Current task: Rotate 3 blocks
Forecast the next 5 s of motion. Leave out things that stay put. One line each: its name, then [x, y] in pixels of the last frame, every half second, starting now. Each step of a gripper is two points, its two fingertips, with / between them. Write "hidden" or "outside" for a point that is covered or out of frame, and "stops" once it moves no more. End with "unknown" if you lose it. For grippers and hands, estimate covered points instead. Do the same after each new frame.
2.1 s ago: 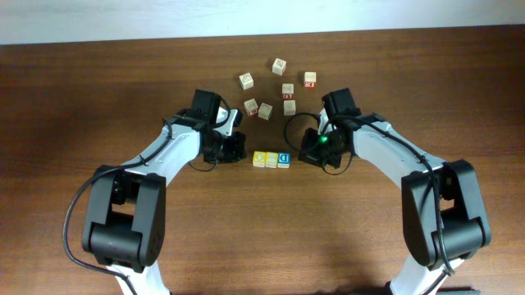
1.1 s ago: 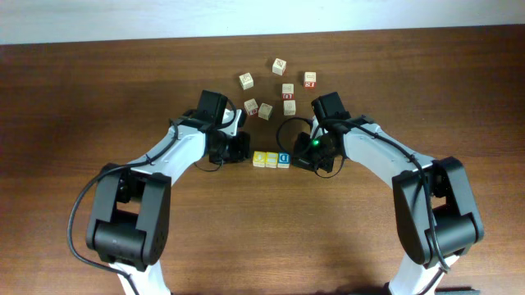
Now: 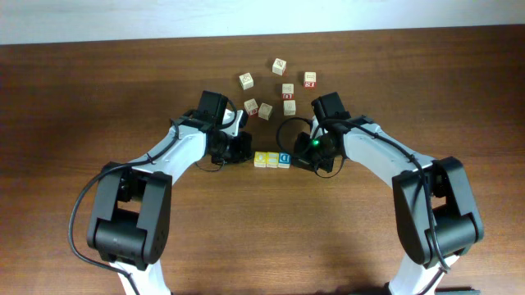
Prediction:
robot's right gripper: [292, 162]/[292, 162] [292, 159]/[292, 159] [292, 158]/[292, 158] [295, 153]/[295, 153] [305, 142]/[306, 142] [299, 153]/[299, 153] [297, 157]/[297, 157] [295, 159]/[295, 159] [294, 160]/[294, 160] [293, 159]/[293, 159] [289, 156]/[289, 156]

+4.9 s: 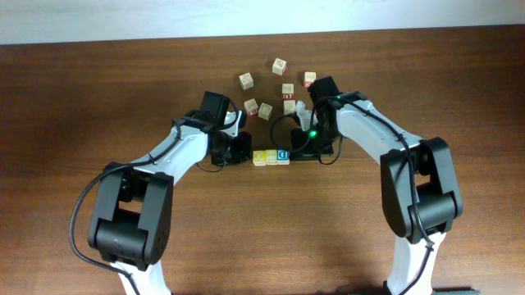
blue letter D block: [283, 157] [279, 153] [274, 151] [272, 150] hidden hidden hidden [263, 147] stops
robot's left gripper: [253, 157]/[253, 157] [249, 156]/[249, 156] [247, 156]/[247, 156] [245, 158]/[245, 158] [256, 160]/[256, 160] [250, 152]/[250, 152] [237, 148]/[237, 148] [238, 148]/[238, 148] [239, 148]/[239, 148] [236, 149]/[242, 147] [232, 149]/[242, 146]
robot's right gripper: [289, 158]/[289, 158] [284, 156]/[285, 156] [278, 151]/[278, 151] [267, 147]/[267, 147] [255, 154]/[255, 153] [254, 152]/[254, 152] [252, 141]/[252, 141] [277, 125]/[277, 125] [286, 129]/[286, 129] [290, 142]/[290, 142] [284, 152]/[284, 152]

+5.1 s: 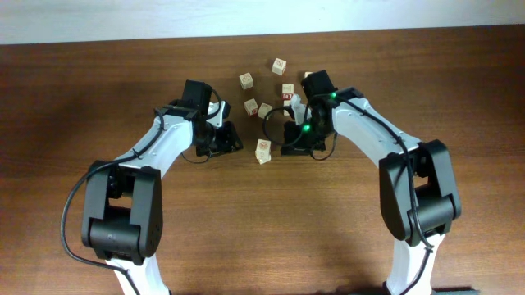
robot's left gripper: [232, 149]/[242, 146] [228, 147]/[242, 144] [224, 146]/[240, 142] [218, 145]/[234, 141] [217, 145]/[234, 141] [217, 145]/[234, 141] [217, 145]/[234, 141] [238, 155]/[239, 155] [240, 156]/[240, 156] [250, 156]/[250, 156] [254, 155]/[254, 155]
robot's right gripper: [282, 151]/[282, 151] [278, 147]/[279, 147] [279, 150]/[279, 151] [274, 146]/[275, 146] [274, 146]/[274, 146] [269, 150]/[269, 150] [267, 146]/[267, 146] stops

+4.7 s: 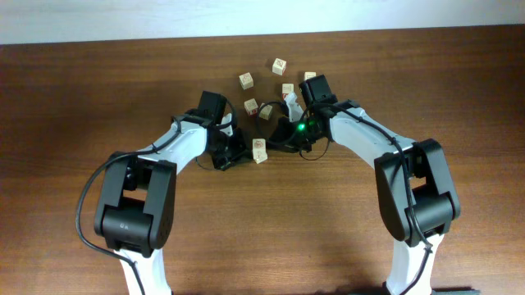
blue letter D block: [259, 146] [259, 146] [259, 146] [258, 146] [258, 146] [259, 146] [266, 145] stops
robot's left gripper: [252, 158]/[252, 158] [254, 155]/[254, 155] [254, 155]/[254, 155] [257, 154]/[257, 154] [258, 154]/[258, 154] [258, 154]/[258, 154] [262, 150]/[262, 150] [255, 150]/[255, 150] [248, 149]/[248, 149] stops
robot's right gripper: [266, 146]/[266, 146] [266, 146]/[266, 146] [266, 146]/[266, 146] [266, 146]/[266, 146] [266, 145]/[266, 145] [280, 140]/[280, 140] [281, 141]/[281, 141] [286, 149]/[286, 149] [282, 155]/[282, 155] [275, 158]/[276, 158] [296, 152]/[296, 152]

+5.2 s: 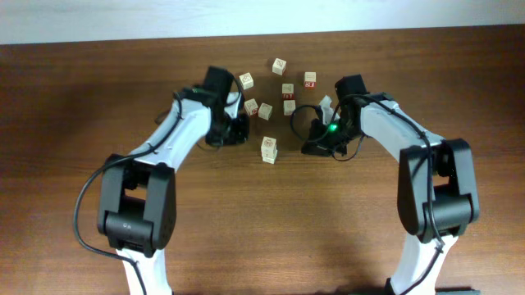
robot's left gripper: [243, 138]/[243, 138] [195, 82]/[195, 82] [135, 41]/[160, 41] [123, 42]/[172, 41] [123, 42]/[172, 41] [122, 42]/[172, 41] [122, 42]/[171, 41] [122, 42]/[171, 41] [122, 42]/[171, 41] [122, 43]/[171, 42] [115, 40]/[166, 40]
robot's right gripper: [302, 149]/[302, 149] [347, 110]/[354, 110] [378, 115]/[411, 115] [404, 138]/[461, 141] [439, 177]/[503, 183] [445, 144]/[509, 153] [391, 159]/[441, 158] [378, 173]/[423, 171] [371, 179]/[414, 176] stops

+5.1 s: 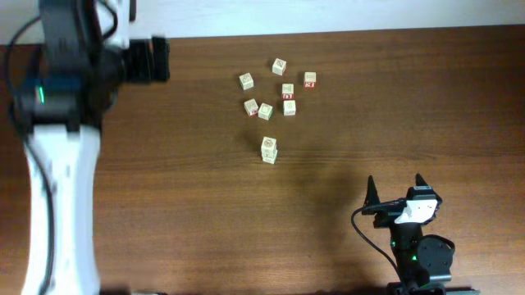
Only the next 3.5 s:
robot's left gripper: [113, 52]/[165, 54] [113, 152]/[164, 154] [117, 180]/[167, 180] [127, 187]/[174, 188] stops

